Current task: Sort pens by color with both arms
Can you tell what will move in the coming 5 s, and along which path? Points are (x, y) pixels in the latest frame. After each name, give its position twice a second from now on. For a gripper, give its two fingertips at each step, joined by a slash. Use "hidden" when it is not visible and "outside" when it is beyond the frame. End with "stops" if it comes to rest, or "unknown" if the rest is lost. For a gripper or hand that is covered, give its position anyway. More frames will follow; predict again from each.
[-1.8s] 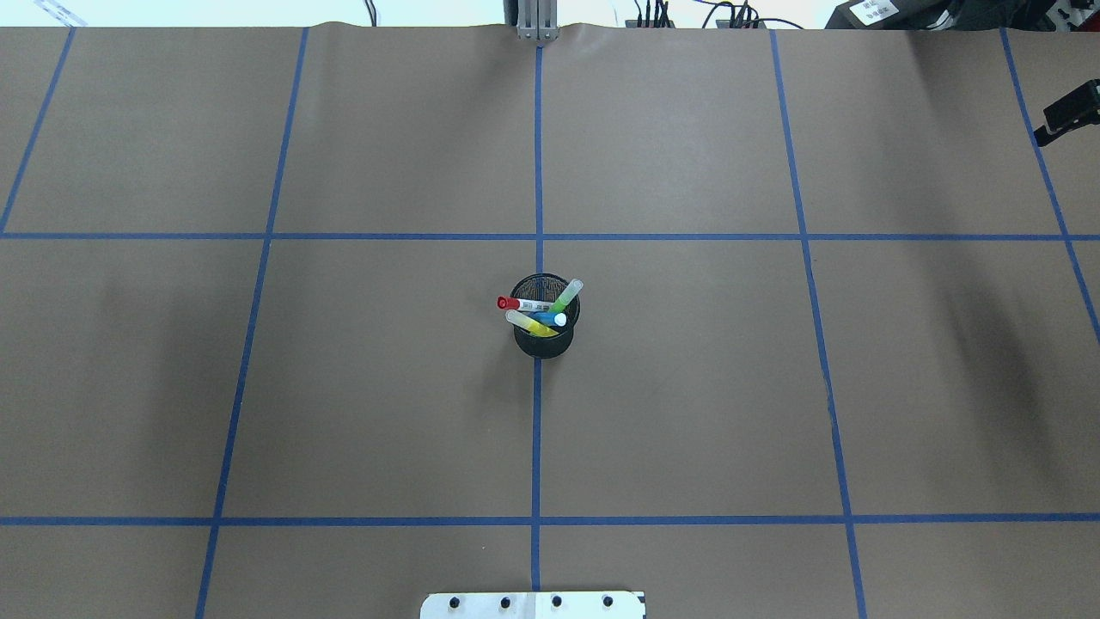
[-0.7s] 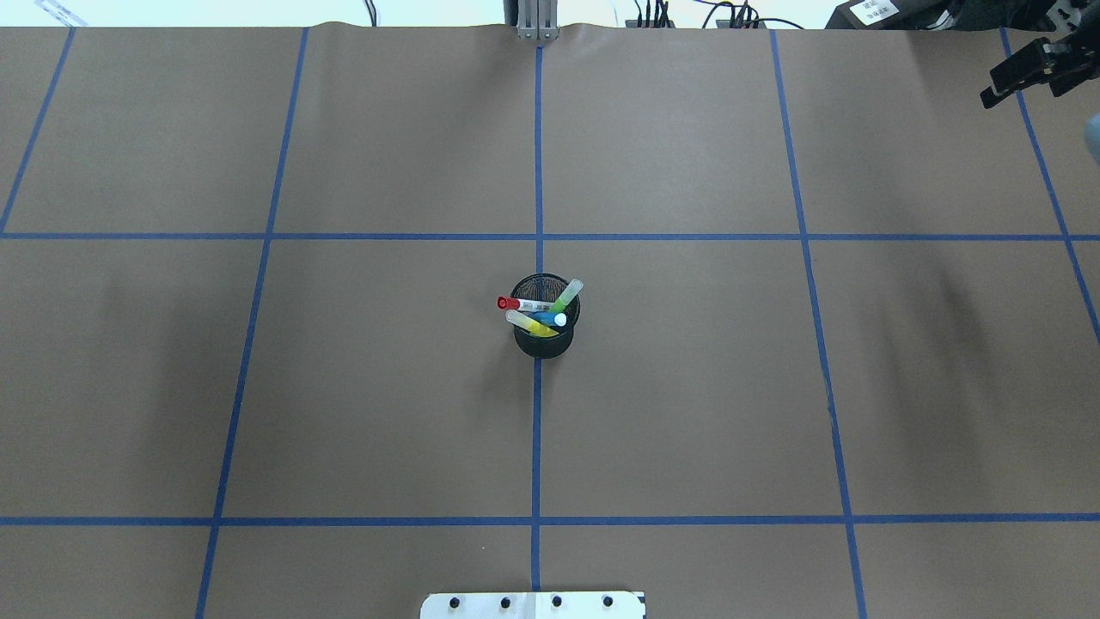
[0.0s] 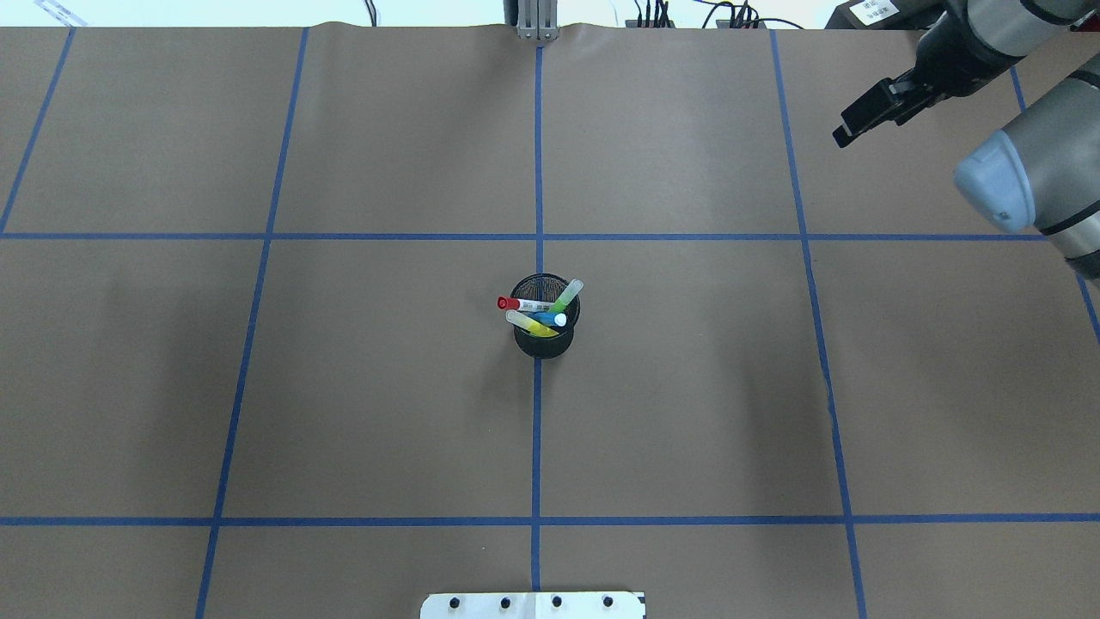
robot's right gripper: (836, 141)/(890, 121) (710, 184)/(768, 166) (605, 228)/(672, 208) (537, 262)/(610, 242) (504, 278)/(573, 258) (520, 301)/(571, 282) (532, 308)/(577, 289) (520, 305)/(563, 287) (518, 312)/(561, 295) stops

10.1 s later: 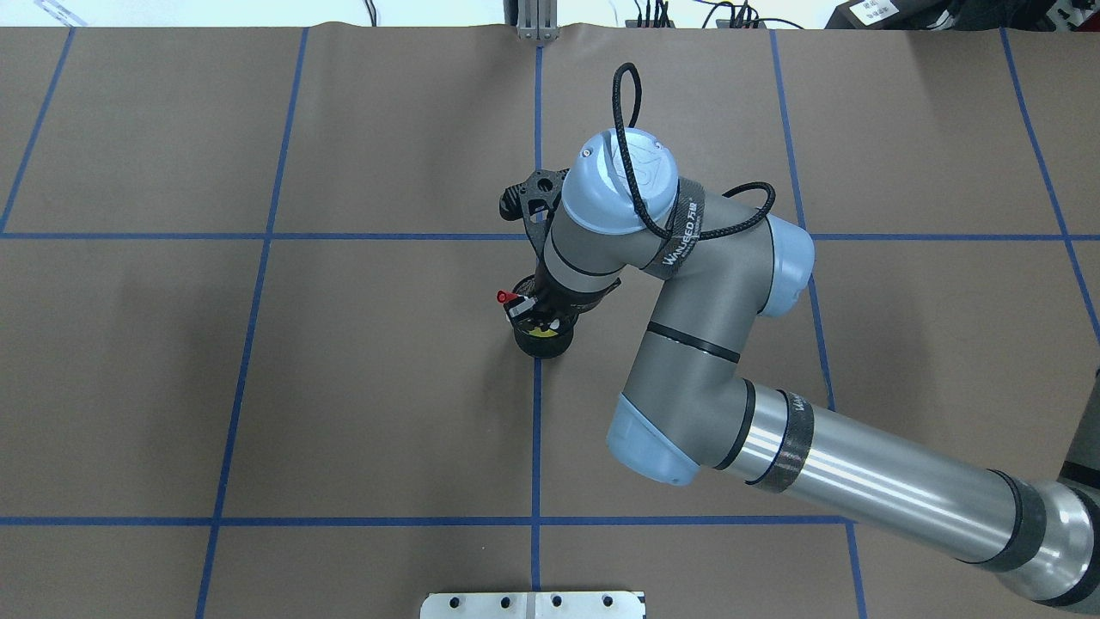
blue marker: (543, 322) (543, 322) (543, 326) (550, 318) (566, 294) (594, 249) (623, 201) (639, 175) hidden hidden (610, 199)
red-capped white marker: (529, 304) (529, 304) (526, 312) (528, 304) (547, 306) (551, 305) stops
robot's right gripper: (542, 322)/(557, 316) (544, 322)/(557, 317) (543, 328)/(555, 323) (550, 320)/(563, 315) (571, 292)/(585, 288) (582, 273)/(597, 269) (612, 208)/(627, 205) (639, 150)/(654, 149) (622, 152)/(636, 151) (610, 186)/(623, 185) (617, 207)/(629, 206)

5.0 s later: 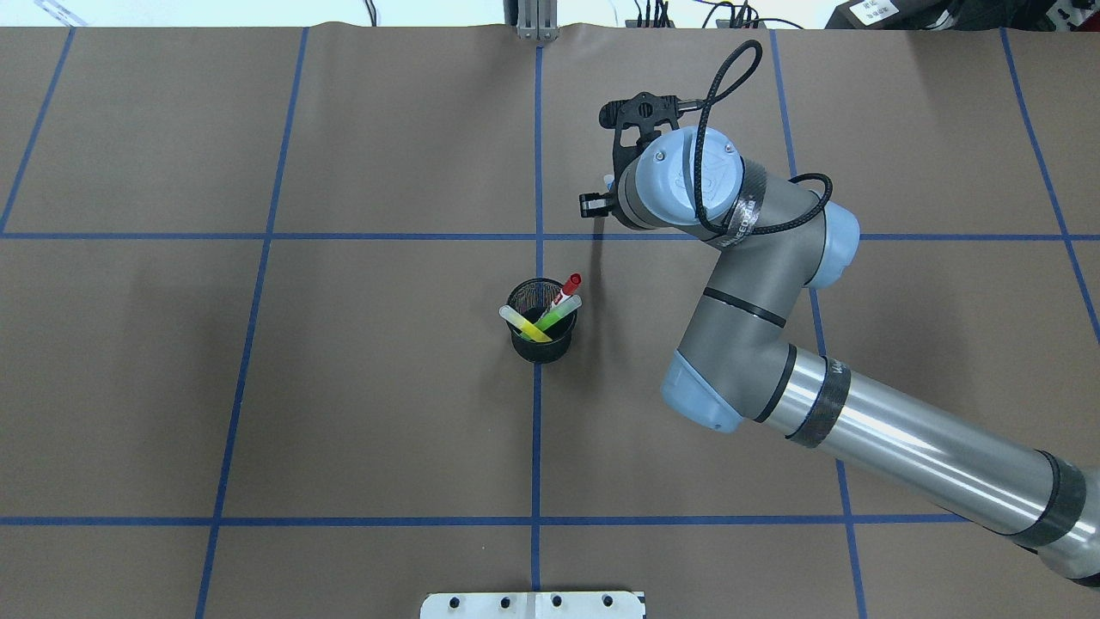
blue marker: (610, 199) (610, 222) stops
robot's left gripper: outside outside outside outside (44, 48)/(104, 23) (161, 56)/(223, 19) (271, 82)/(335, 40) (359, 101)/(431, 62) (444, 129)/(515, 94) (486, 191)/(553, 161) (524, 210)/(588, 179)
robot's right gripper: (617, 208)/(629, 206) (614, 213)/(633, 211) (618, 198)/(666, 192) (682, 169)/(731, 162) (749, 138)/(806, 127) (781, 120)/(845, 108) (789, 119)/(854, 107) (793, 123)/(857, 111) (792, 124)/(856, 113) (786, 129)/(850, 118) (783, 131)/(847, 120)

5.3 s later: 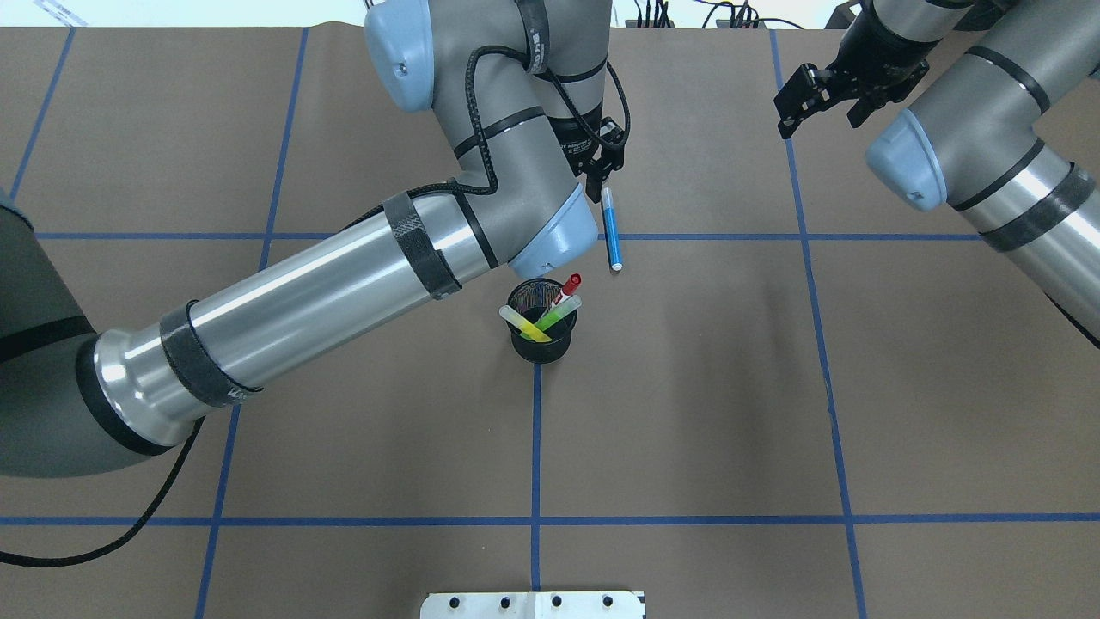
robot's left gripper: (530, 227)/(592, 198) (534, 260)/(594, 234) (540, 273)/(593, 250) (545, 279)/(589, 260) (551, 290)/(590, 273) (556, 297)/(589, 283) (555, 298)/(582, 287) (560, 297)/(579, 289) (560, 296)/(572, 292) (558, 300)/(571, 295) (561, 282)/(575, 277)

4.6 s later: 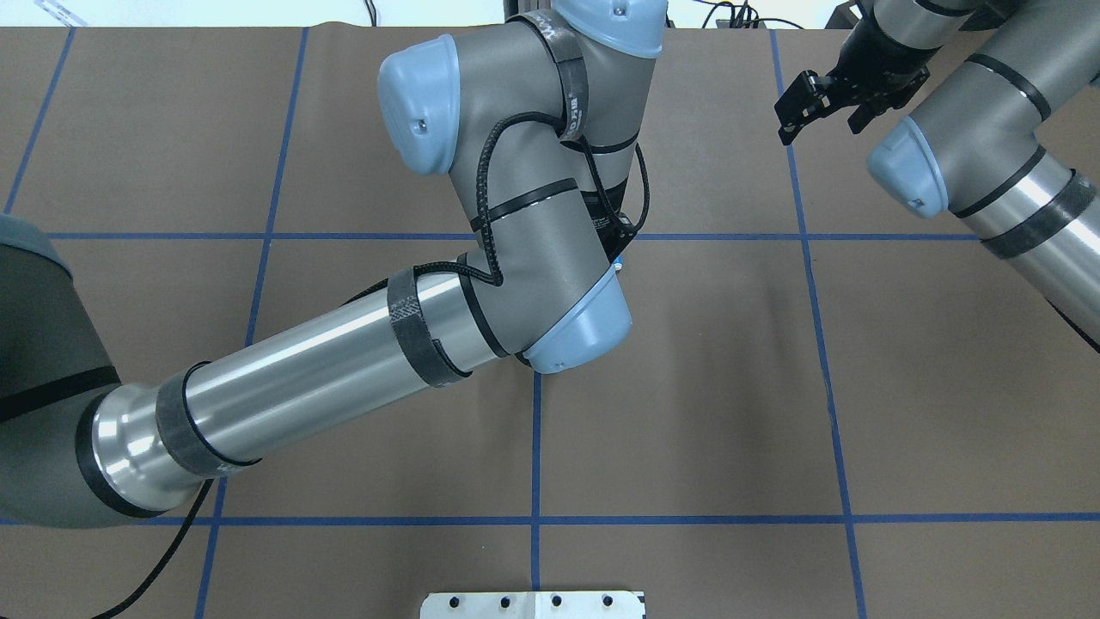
red-capped white marker: hidden hidden (554, 174) (547, 139) (542, 126) hidden hidden hidden (583, 215) stops
robot's left gripper: (559, 300)/(572, 295) (559, 264)/(574, 260) (553, 179)/(567, 175) (549, 135)/(562, 131) (539, 125)/(551, 122) (554, 154)/(566, 151) (568, 164)/(580, 162) (570, 169)/(582, 167) (573, 176)/(587, 174) (573, 180)/(596, 178) (553, 159)/(581, 156)
robot's right gripper: (785, 139)/(849, 129) (785, 139)/(849, 129) (785, 140)/(849, 129) (785, 139)/(849, 129) (783, 136)/(848, 126) (783, 139)/(847, 131) (789, 143)/(852, 135) (790, 144)/(853, 135) (789, 144)/(853, 135) (786, 142)/(850, 133) (760, 144)/(824, 138)

